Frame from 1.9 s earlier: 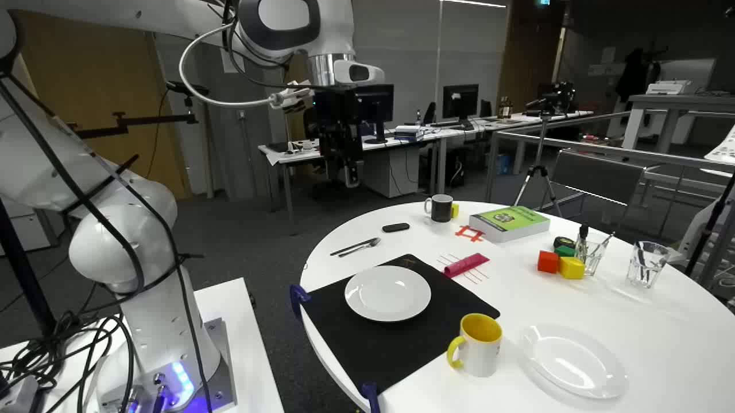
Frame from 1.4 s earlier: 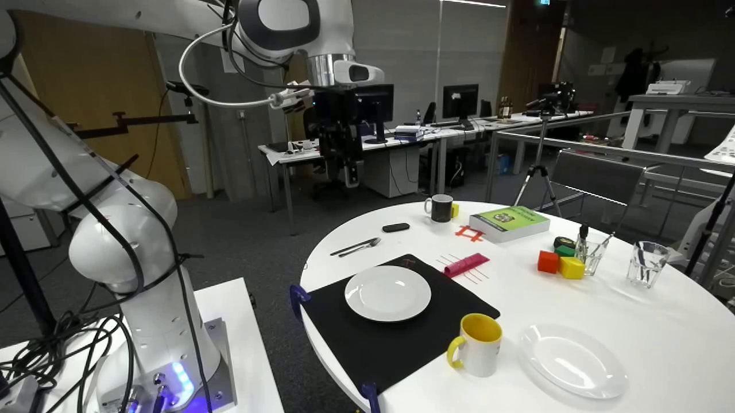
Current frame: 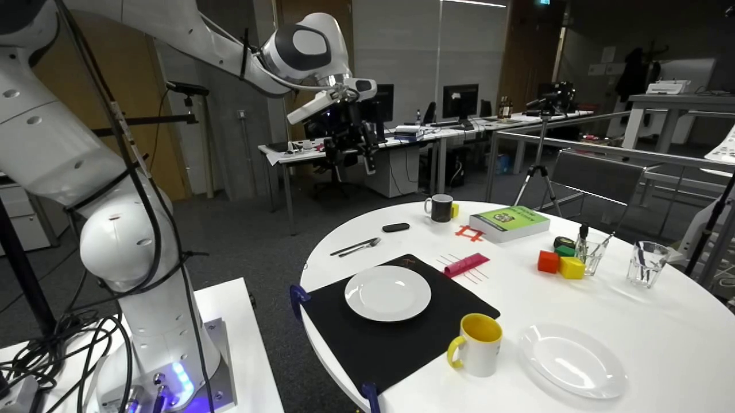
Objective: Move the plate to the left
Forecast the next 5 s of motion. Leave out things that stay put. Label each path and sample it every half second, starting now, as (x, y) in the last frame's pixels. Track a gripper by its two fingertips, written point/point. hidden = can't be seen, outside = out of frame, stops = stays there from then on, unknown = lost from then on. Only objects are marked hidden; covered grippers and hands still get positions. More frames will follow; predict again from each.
gripper: (373, 173)/(347, 180) (372, 178)/(347, 185) (375, 188)/(351, 192) (374, 192)/(349, 195) (372, 195)/(347, 198) (359, 207)/(335, 211) (352, 219)/(327, 225) (347, 232)/(324, 236) (345, 242)/(325, 245) (343, 247)/(327, 250) (344, 248)/(327, 251)

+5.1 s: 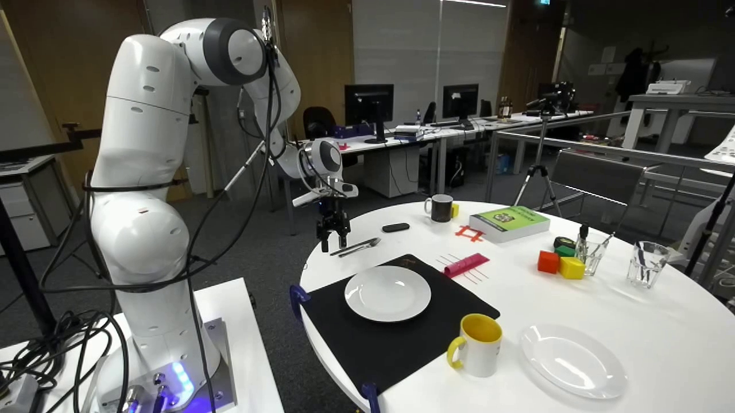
gripper: (344, 248)/(327, 251) (355, 258)/(336, 265) (365, 261)/(345, 270) (371, 261)/(351, 273) (371, 261)/(352, 274) (368, 262)/(350, 275) (368, 262)/(352, 275) (369, 264)/(356, 277) (376, 266)/(362, 280) (376, 274)/(367, 283) (373, 280)/(372, 281)

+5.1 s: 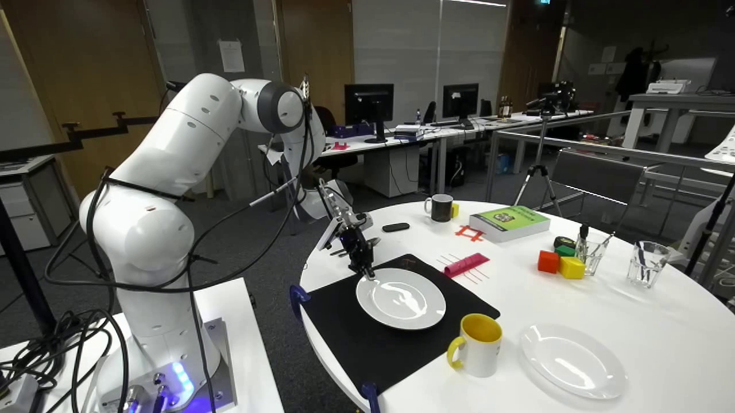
white ceramic plate: (401, 298) (402, 297) (400, 292) (398, 286) (398, 276) (397, 272) (396, 273) (396, 275) (396, 275) (406, 263) (428, 234)
gripper: (373, 279)/(372, 280) (374, 276)/(373, 277) (372, 275)/(371, 277) (369, 268)/(369, 270) (369, 261)/(369, 263) (369, 251)/(368, 252) (368, 256)/(367, 257) (368, 256)/(367, 257) (367, 259)/(367, 260) (376, 251)/(375, 252) (398, 227)/(398, 228)

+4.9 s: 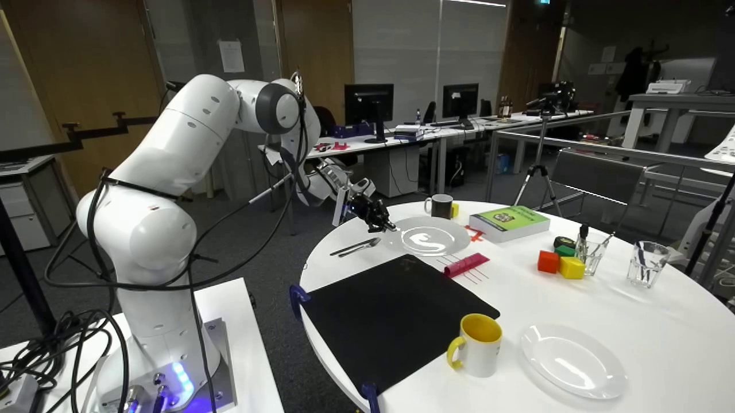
white ceramic plate: (427, 235) (432, 228) (436, 220) (439, 218) (438, 221) (437, 224) (433, 229) (428, 235) (427, 237) stops
gripper: (396, 230)/(395, 231) (410, 218)/(409, 219) (415, 217)/(414, 218) (413, 218)/(412, 219) (413, 222)/(413, 224) (412, 225)/(411, 226) (409, 231)/(409, 232) (404, 236)/(404, 238) (404, 240)/(403, 241) (406, 236)/(402, 245) (409, 225)/(400, 246)

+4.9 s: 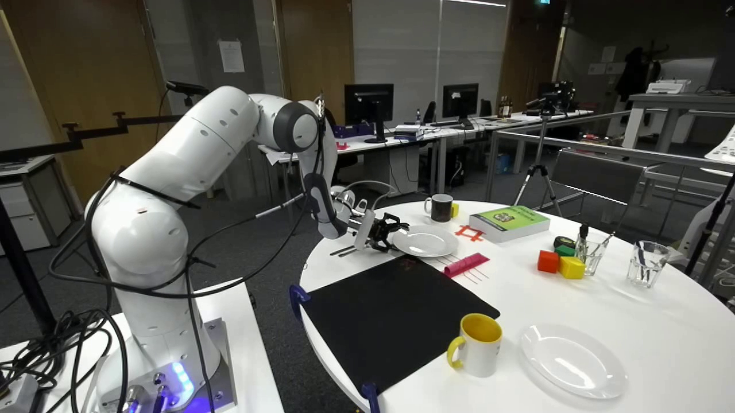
gripper: (408, 229)/(401, 247) (409, 219)/(400, 239) (408, 217)/(398, 238) (409, 221)/(399, 241) (410, 226)/(398, 246) (411, 229)/(398, 248) (411, 232)/(397, 250) (411, 235)/(396, 252) (409, 237)/(393, 252) (407, 233)/(389, 245) (396, 225)/(378, 233)

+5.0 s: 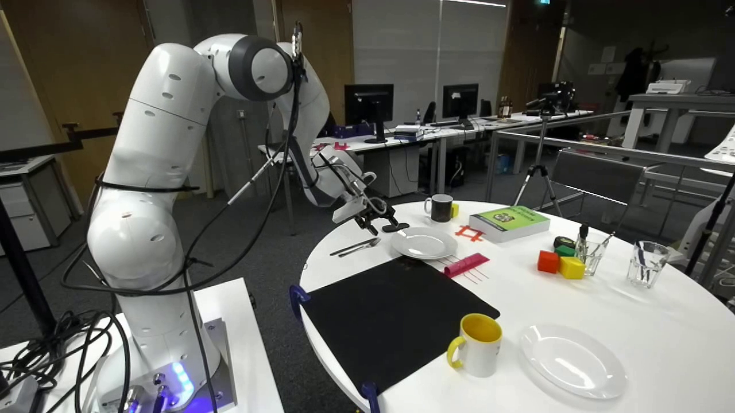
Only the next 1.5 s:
gripper: (396, 225)/(378, 233) (382, 222)/(365, 224) (370, 223)/(355, 220) (358, 225)/(349, 215)

